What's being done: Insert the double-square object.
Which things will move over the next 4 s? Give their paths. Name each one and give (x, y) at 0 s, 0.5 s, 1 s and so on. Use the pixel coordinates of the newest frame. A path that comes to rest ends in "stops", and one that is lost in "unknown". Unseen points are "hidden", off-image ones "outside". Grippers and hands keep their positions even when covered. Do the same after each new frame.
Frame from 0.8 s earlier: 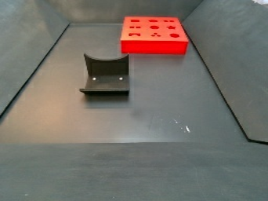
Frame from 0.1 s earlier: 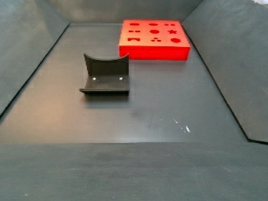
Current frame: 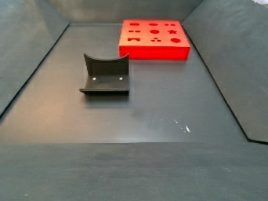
blue-gray double-square peg: hidden hidden (125, 1) (129, 5) (133, 8) (135, 9) (136, 13) (135, 20) (134, 24)

